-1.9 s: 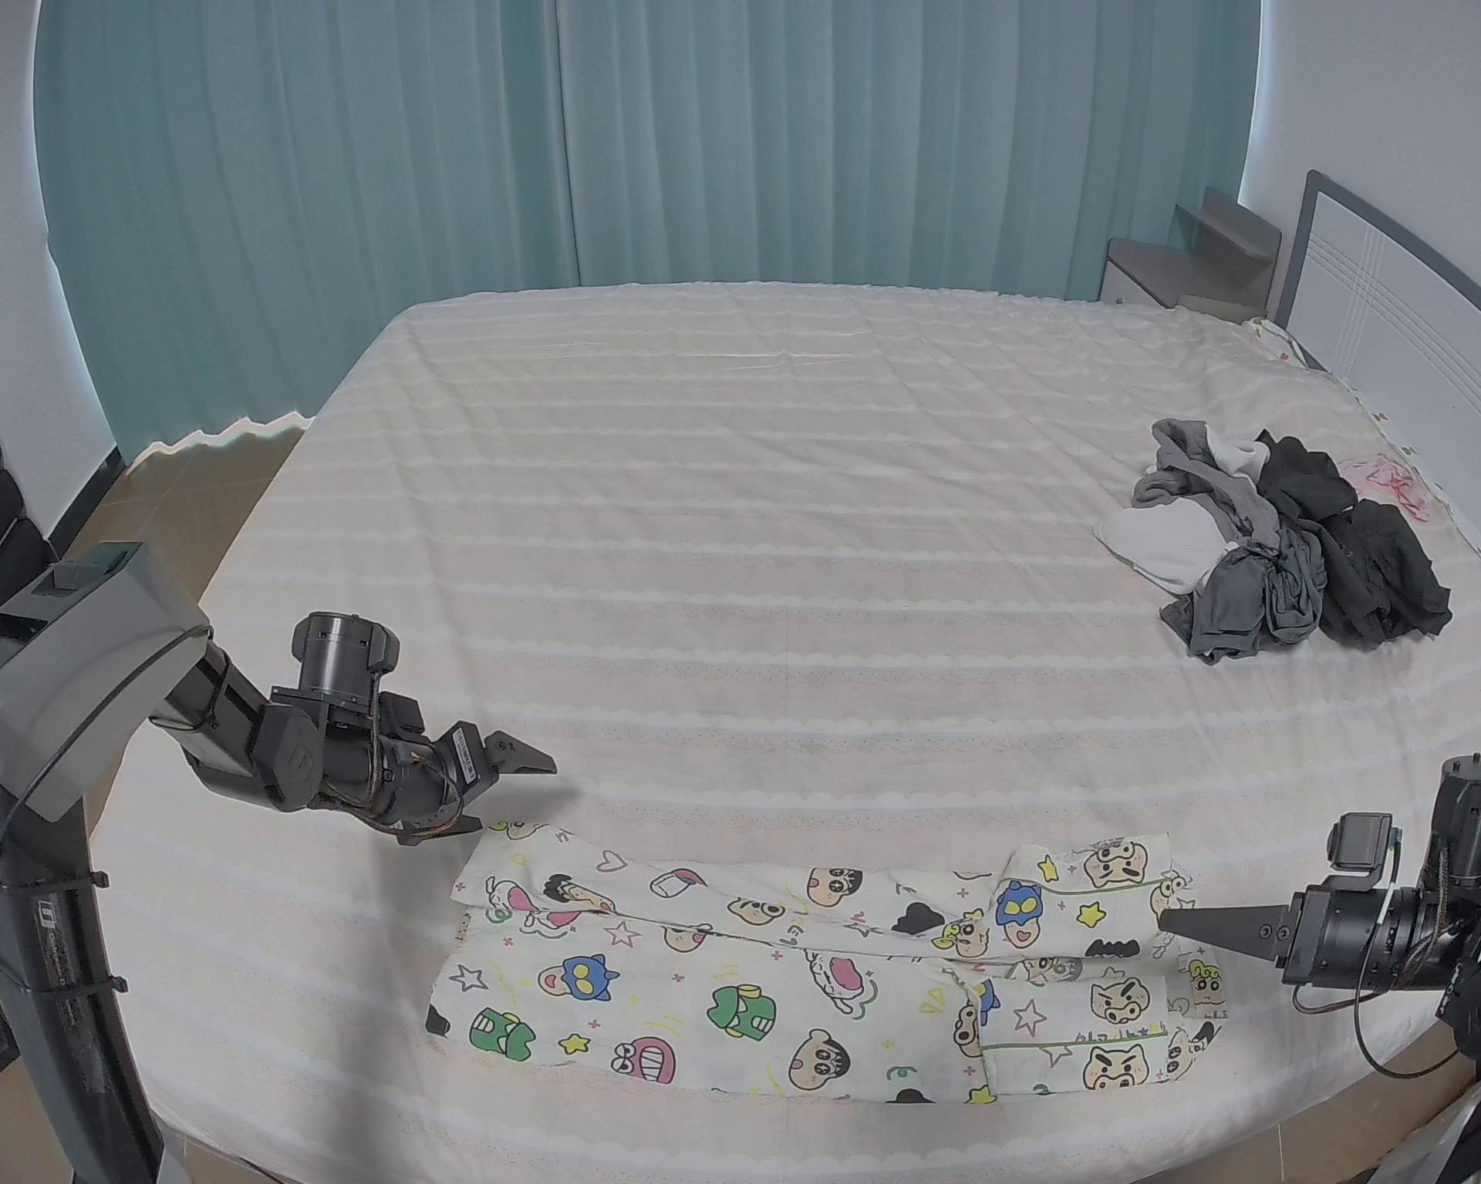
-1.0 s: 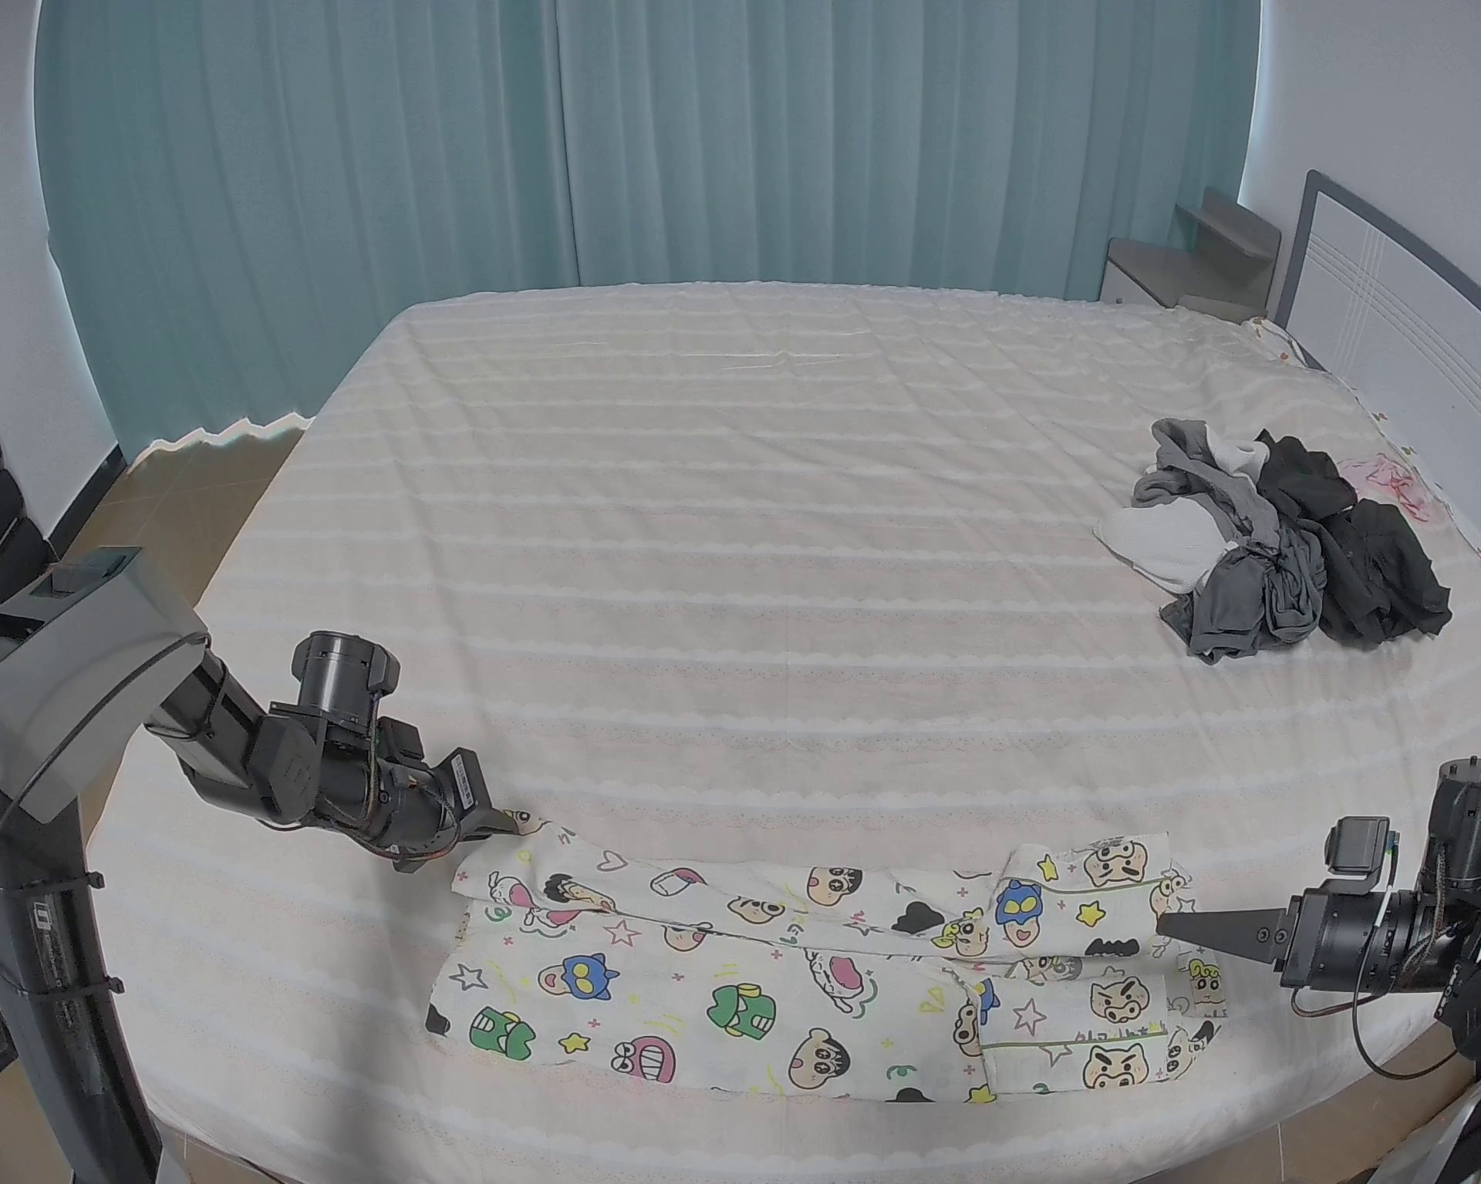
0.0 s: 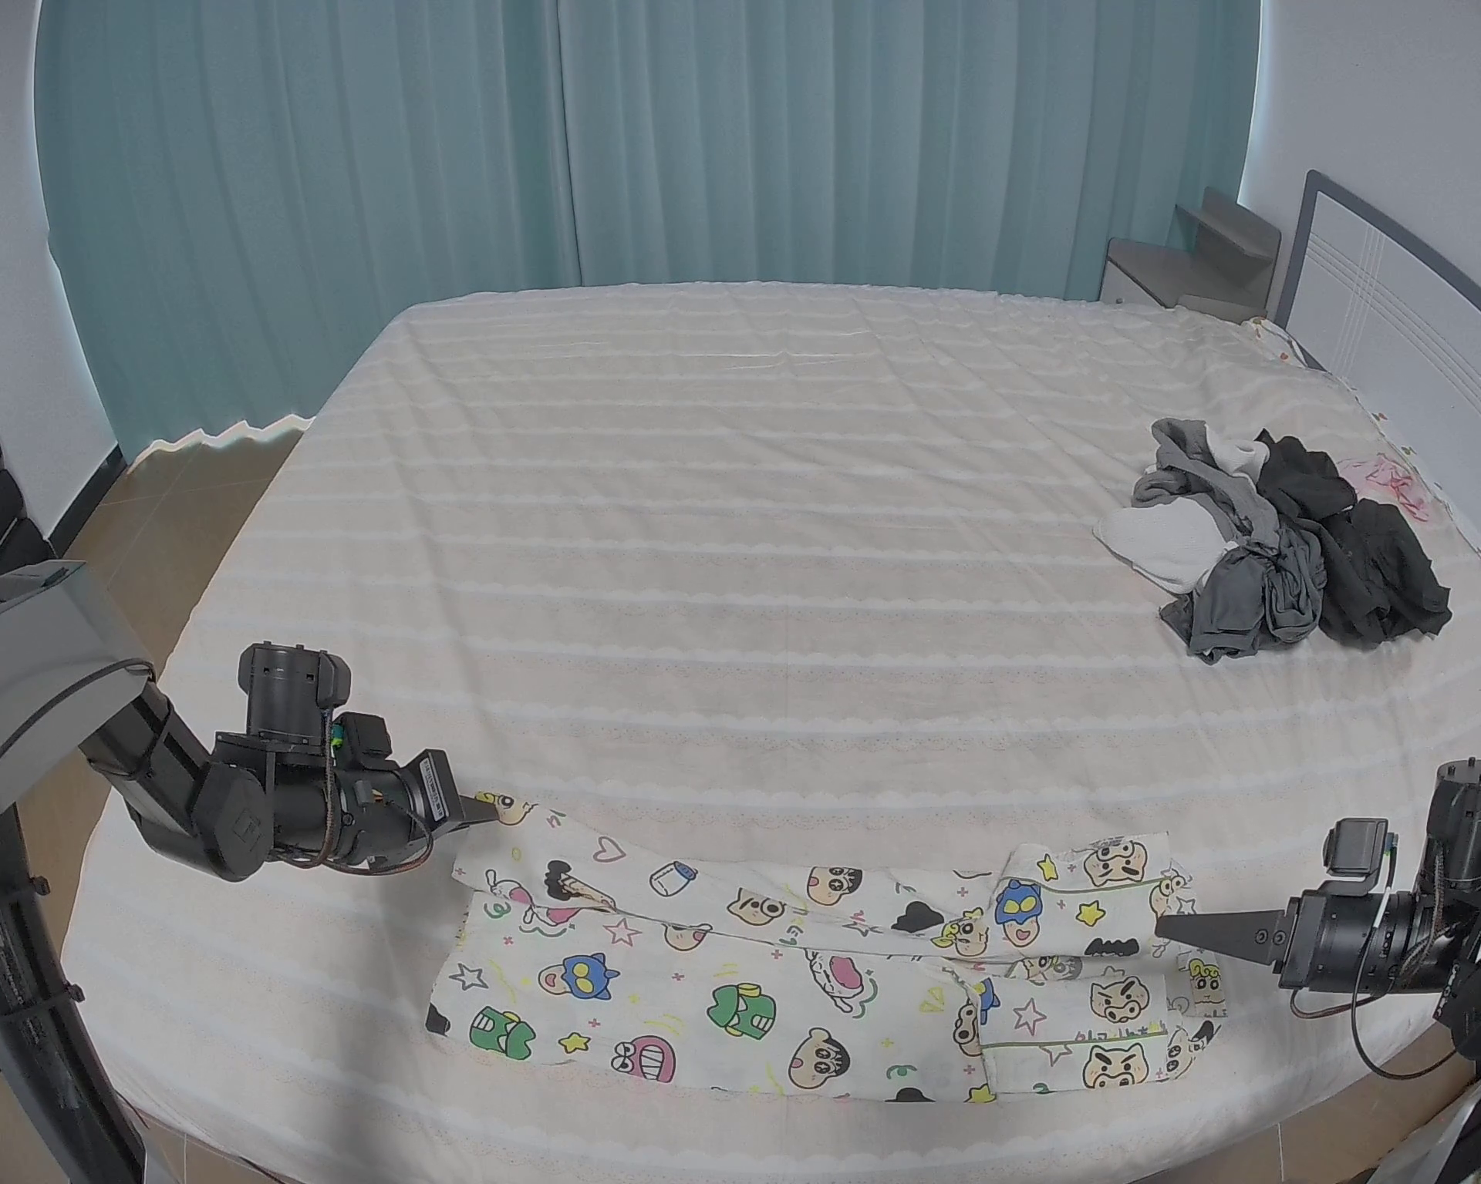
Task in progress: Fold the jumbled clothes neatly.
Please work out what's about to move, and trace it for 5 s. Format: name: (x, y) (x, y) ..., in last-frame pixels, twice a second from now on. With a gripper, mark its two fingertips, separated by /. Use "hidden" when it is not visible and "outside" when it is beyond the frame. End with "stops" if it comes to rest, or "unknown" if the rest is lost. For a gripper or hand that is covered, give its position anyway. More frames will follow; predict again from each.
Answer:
robot's left gripper: (485, 808)/(488, 806) (463, 854)/(511, 822) (424, 884)/(492, 831) (407, 882)/(465, 818) (408, 897)/(467, 833) (413, 904)/(472, 841) (425, 918)/(486, 857) (431, 923)/(492, 863) (431, 926)/(493, 866) (429, 924)/(492, 866) (412, 896)/(489, 856)
robot's right gripper: (1161, 916)/(1186, 918) (1150, 891)/(1181, 899) (1122, 839)/(1188, 858) (1114, 842)/(1141, 848) (1136, 846)/(1141, 847) (1094, 787)/(1175, 797) (979, 821)/(1075, 797) (977, 861)/(1049, 839) (998, 850)/(1003, 849) (970, 864)/(1034, 846) (1036, 841)/(1132, 846)

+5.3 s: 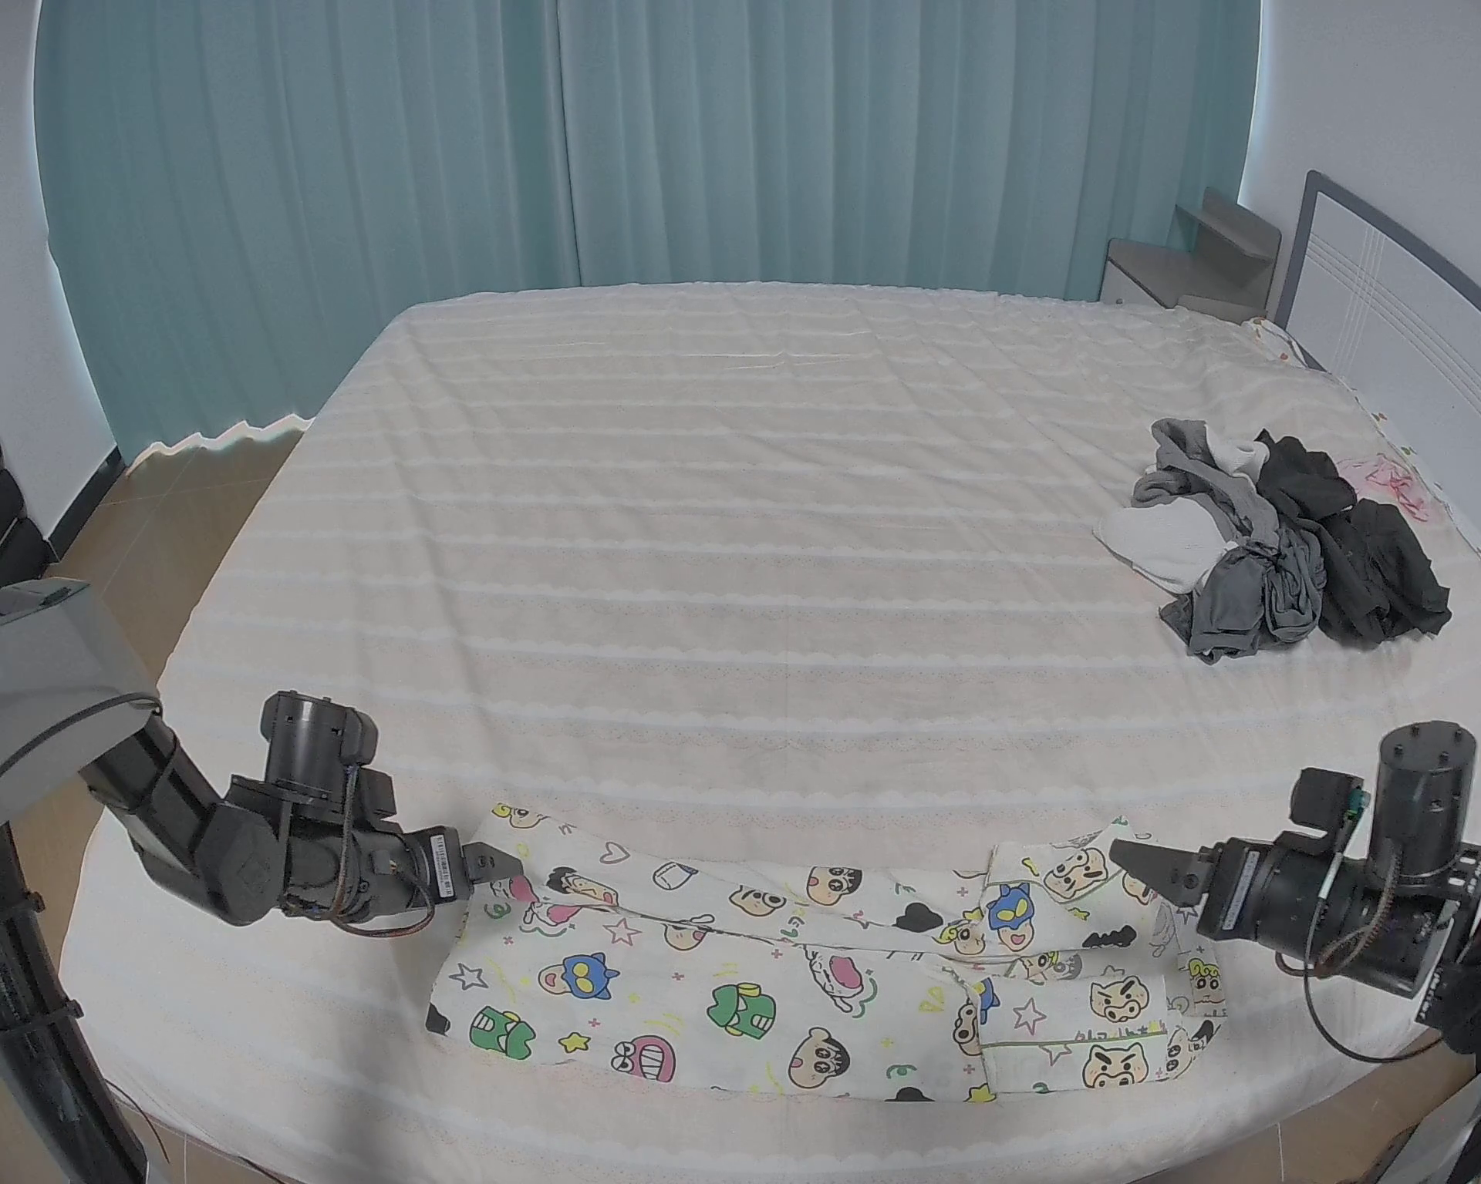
white cartoon-print shirt: (826, 969) (828, 971) (828, 971) (782, 966) (736, 961) (671, 950) (602, 939) (564, 928) (646, 922) (690, 924) (709, 942)
robot's left gripper: (419, 884)/(513, 864) (453, 902)/(553, 902) (496, 913)/(532, 914) (483, 918)/(491, 918) (392, 888)/(399, 887) (242, 849)/(247, 846) (165, 840)/(169, 835) (294, 777)/(299, 772) (566, 771)/(576, 767) (769, 789)/(780, 785) (723, 820)/(859, 755)
robot's right gripper: (1116, 836)/(1199, 846) (1165, 862)/(1234, 861) (1154, 890)/(1222, 881) (1157, 887)/(1226, 881) (1162, 881)/(1231, 878) (1169, 876)/(1233, 876) (1179, 866)/(1241, 870) stops

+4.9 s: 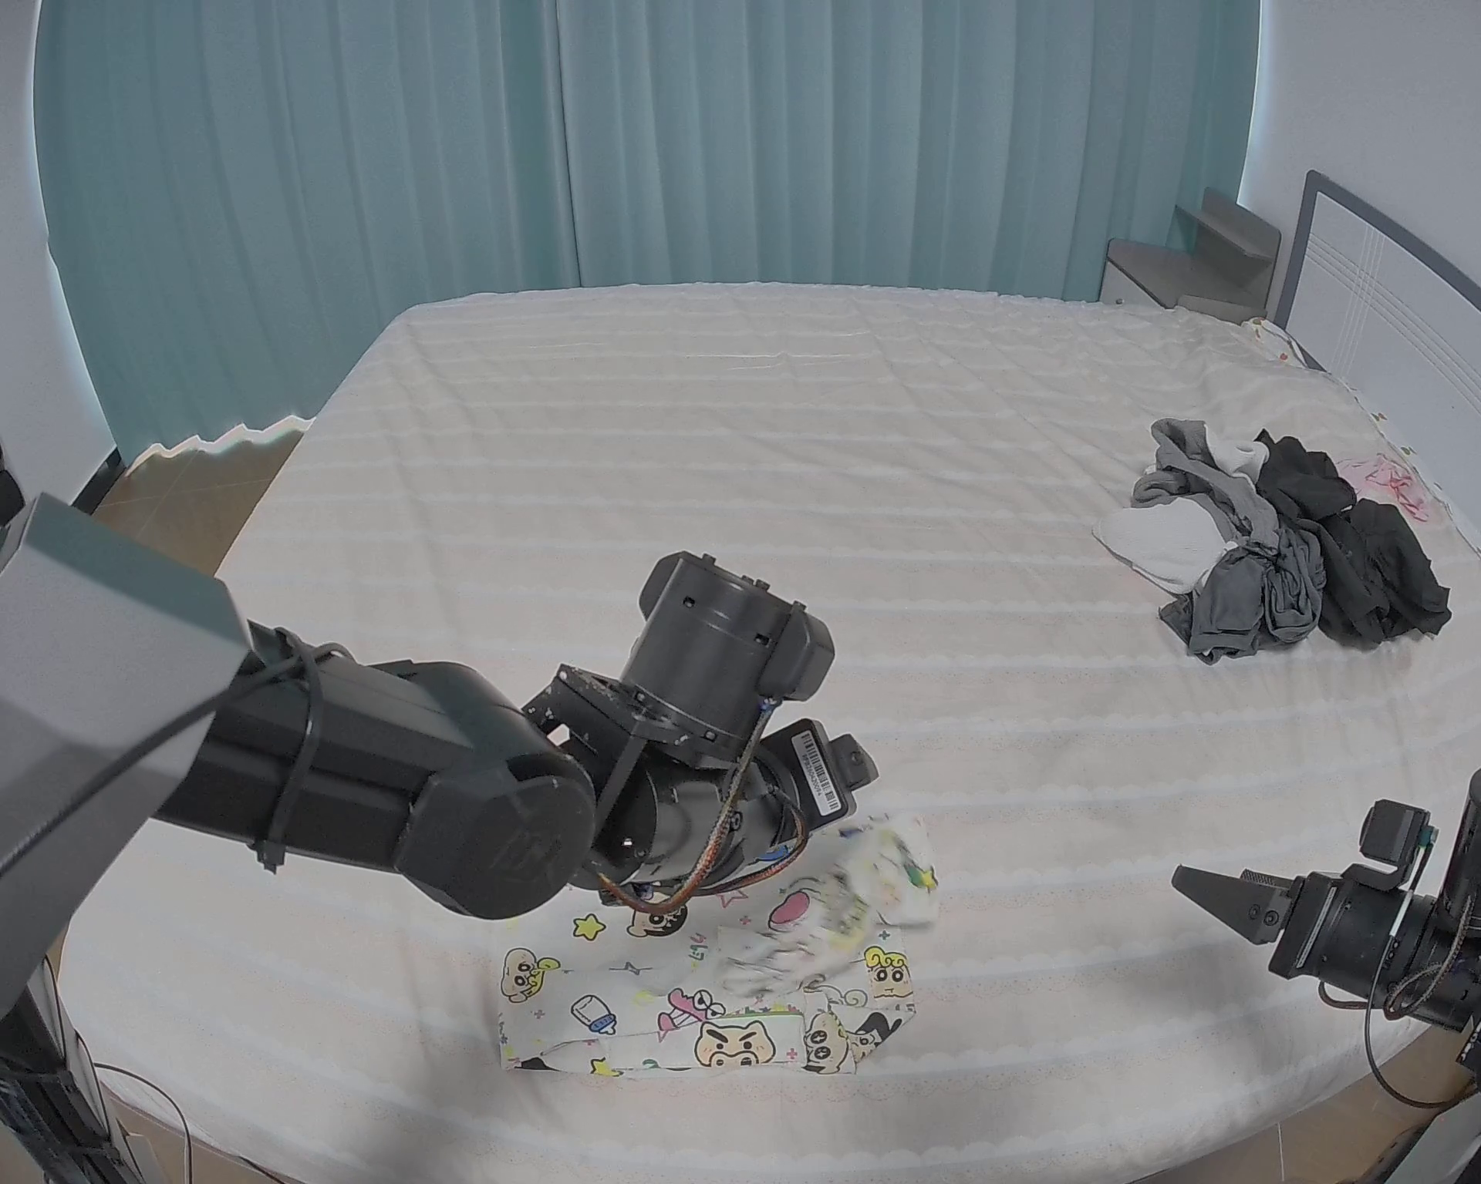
white cartoon-print shirt: (708, 941) (710, 944) (712, 911) (717, 881) (763, 881) (849, 883) (868, 890) stops
robot's left gripper: (731, 823)/(858, 763) (642, 821)/(770, 751) (530, 864)/(638, 790) (505, 845)/(588, 750) (470, 837)/(539, 734) (456, 837)/(522, 734) (457, 843)/(524, 741) (461, 848)/(528, 748) stops
robot's right gripper: (1183, 863)/(1244, 869) (1180, 870)/(1242, 875) (1169, 882)/(1234, 886) (1112, 923)/(1183, 922) (991, 903)/(1067, 913) (951, 929)/(1027, 946) (981, 937)/(1058, 955) (962, 927)/(1036, 947) (1022, 952)/(1025, 953) (1075, 941)/(1079, 941) (1104, 939)/(1107, 939)

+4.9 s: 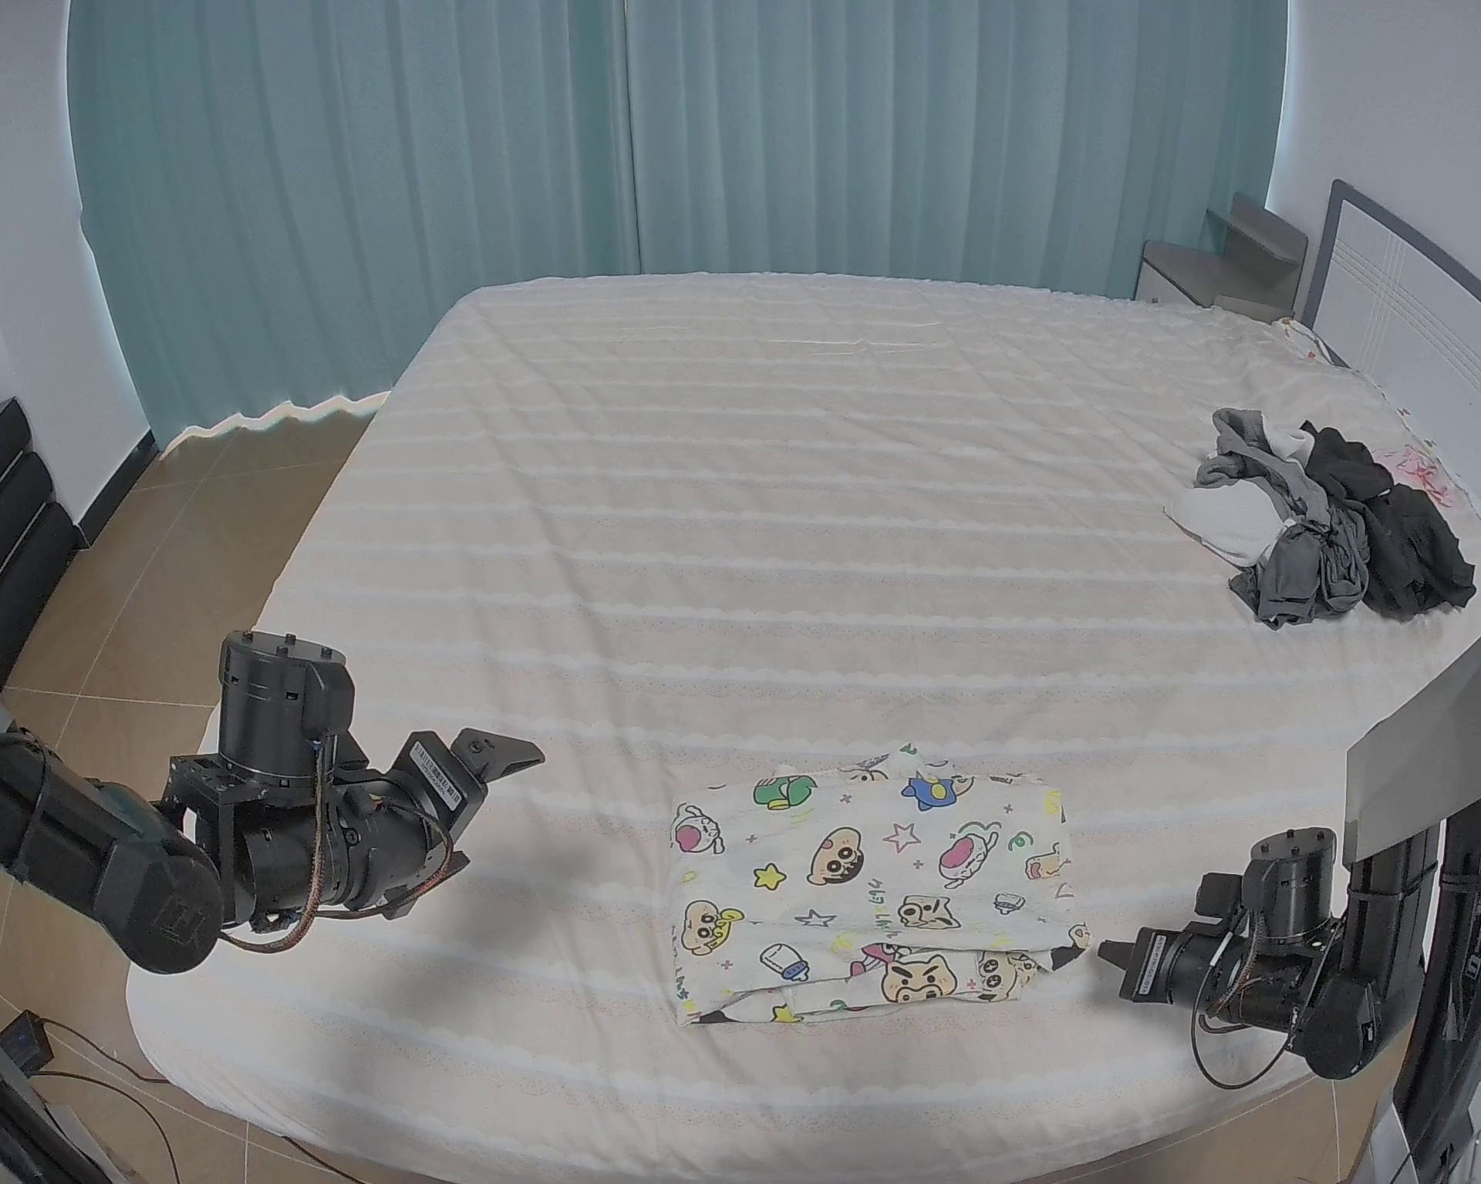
robot's left gripper: (461, 852)/(529, 753) (467, 865)/(537, 768) (472, 871)/(542, 775) (479, 872)/(548, 777) (491, 886)/(564, 794) (578, 852)/(659, 772) (595, 898)/(683, 853) (669, 915)/(762, 878) (741, 914)/(753, 910) (750, 885)/(756, 882) (763, 876)/(768, 873)
robot's right gripper: (1103, 939)/(1107, 939) (1075, 894)/(1120, 898) (925, 844)/(1006, 841) (849, 974)/(940, 945) (877, 924)/(969, 892) (1027, 799)/(1103, 814) (1031, 859)/(1100, 881) (965, 883)/(1038, 900) (944, 893)/(954, 896) (964, 876)/(970, 879) (972, 867)/(978, 870)

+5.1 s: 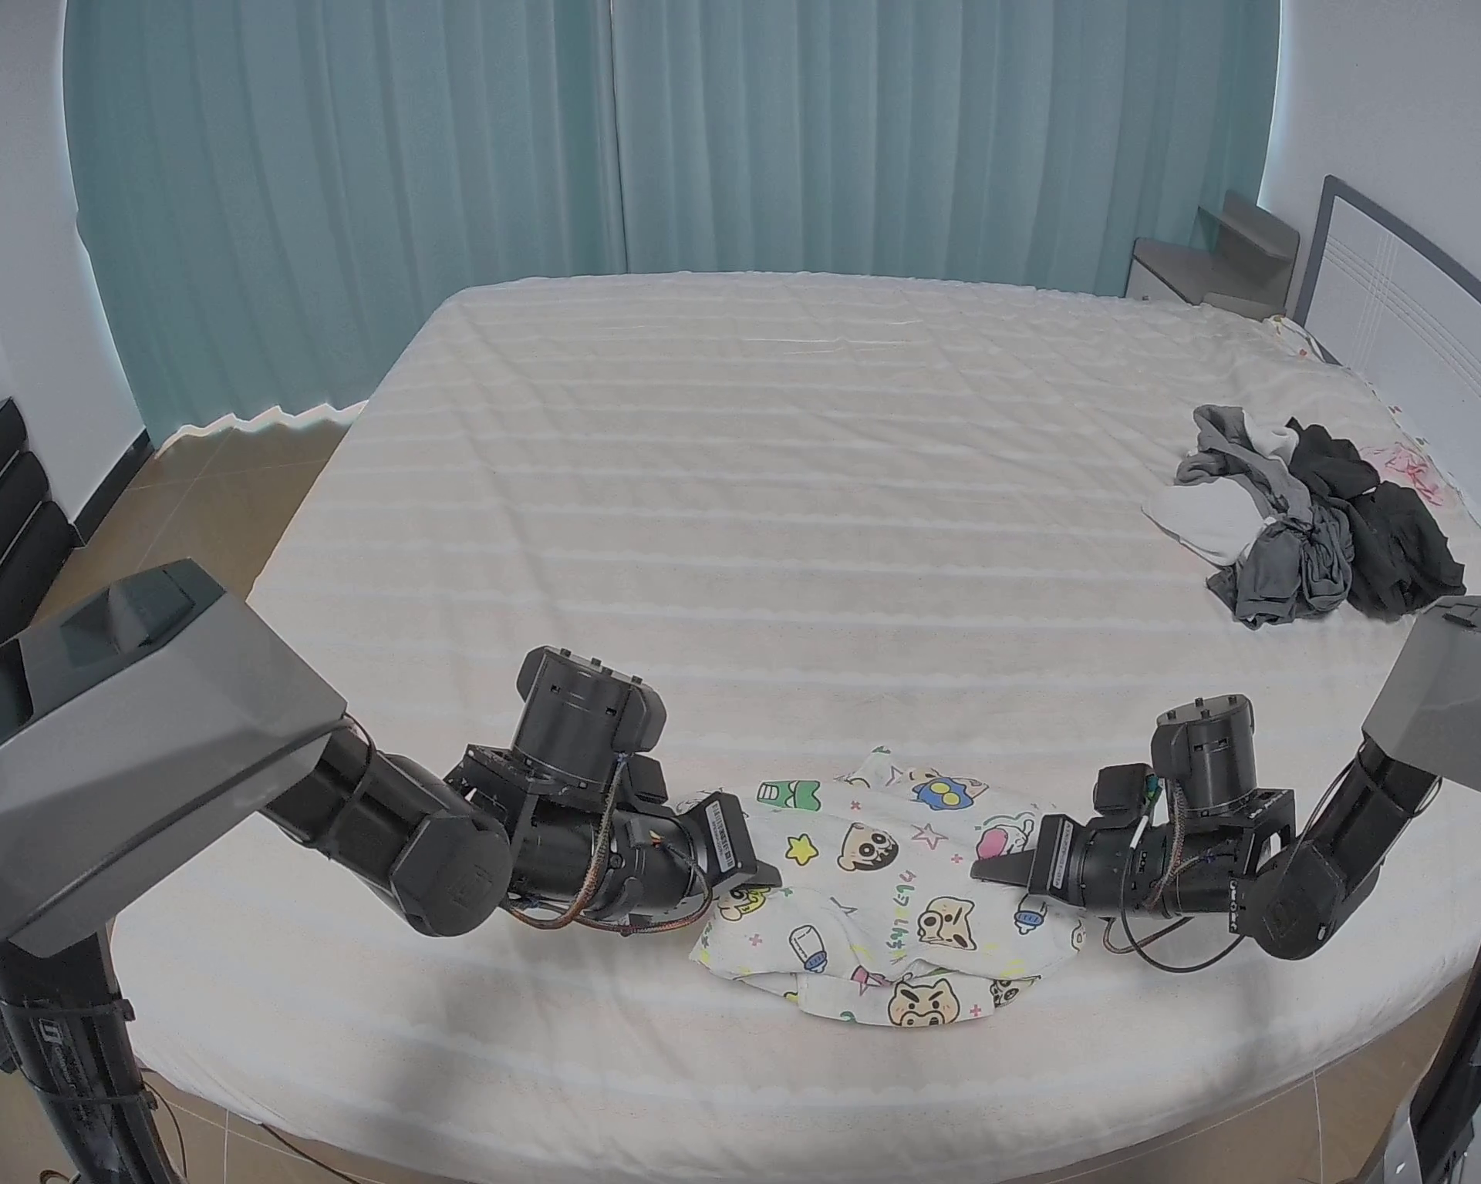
white cartoon-print shirt: (882, 890) (921, 883) (928, 902) (892, 953) (876, 974) stops
robot's left gripper: (769, 874)/(774, 870) (821, 856)/(827, 853) (824, 869)/(830, 866) (754, 942)/(760, 939) (726, 985)/(755, 975) (640, 1026)/(756, 995) (587, 1064)/(713, 1041) (509, 909)/(638, 846) (162, 786)/(240, 698) outside outside
robot's right gripper: (974, 860)/(980, 863) (999, 836)/(1004, 839) (1022, 864)/(1027, 866) (991, 952)/(997, 953) (972, 980)/(996, 983) (977, 999)/(1066, 1002) (996, 978)/(1082, 981) (1127, 840)/(1211, 848) (1314, 859)/(1399, 848) (1444, 908)/outside (1422, 961)/outside

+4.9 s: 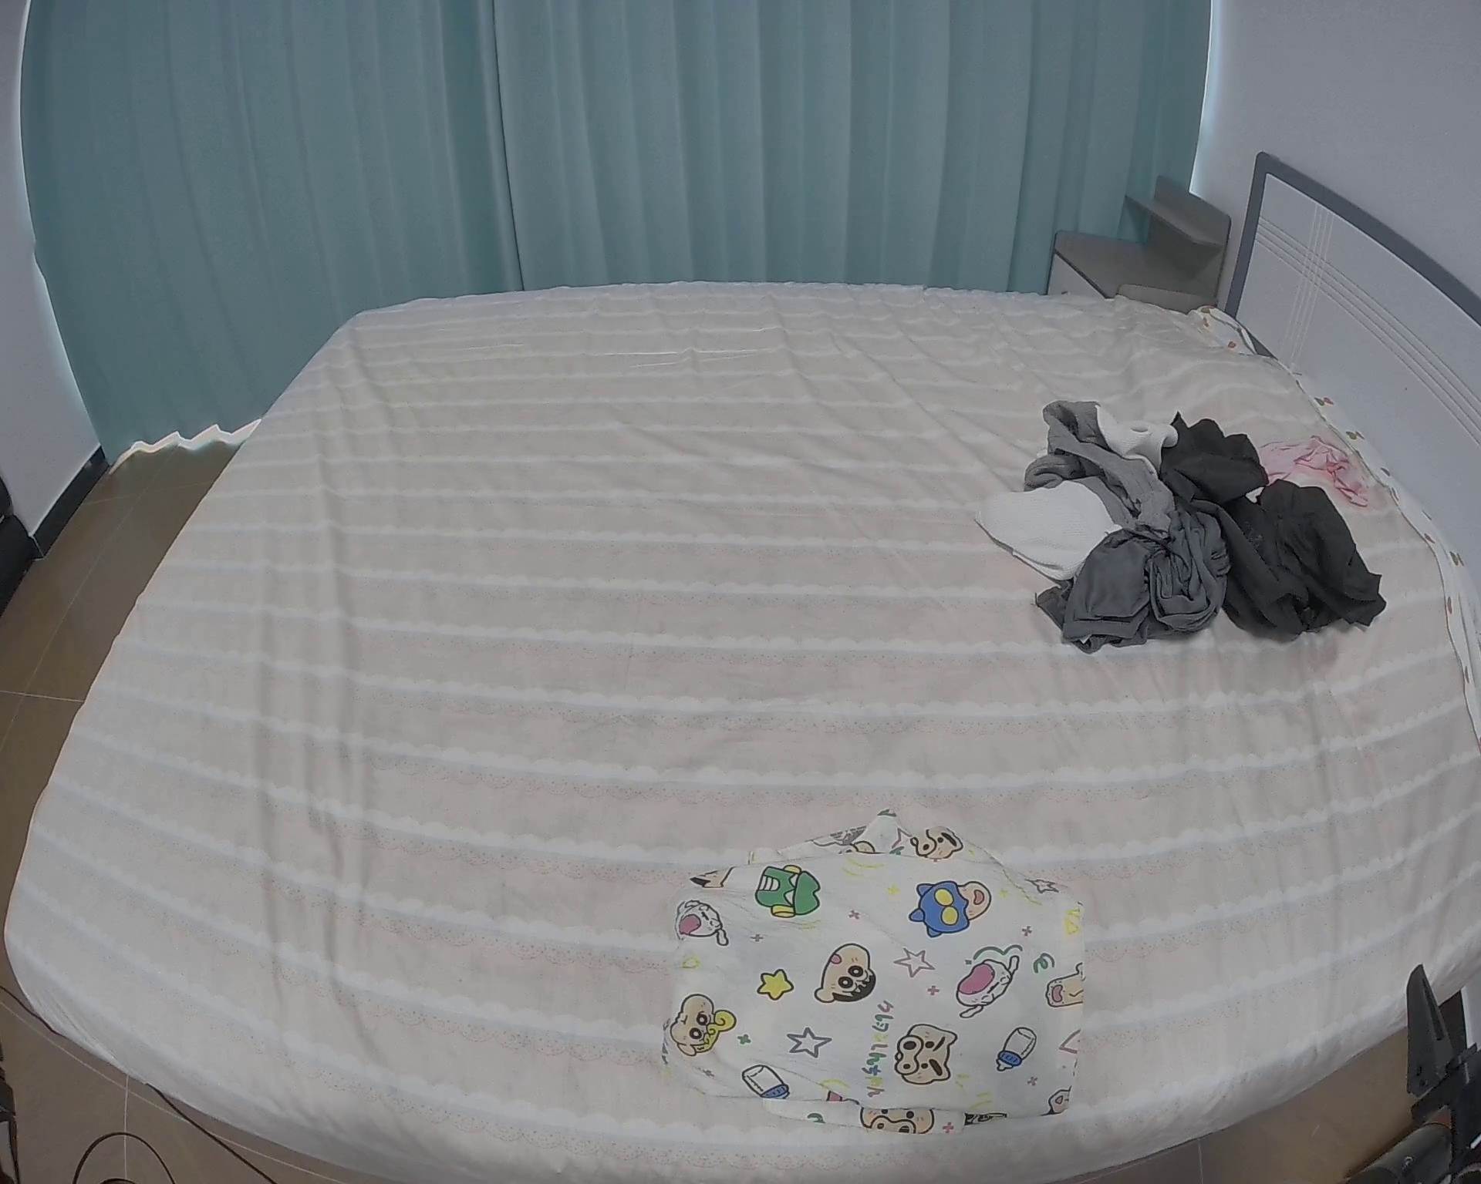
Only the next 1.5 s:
robot's left gripper: outside (42, 976)/(149, 1032) (90, 996)/(199, 1080) (42, 984)/(134, 1020)

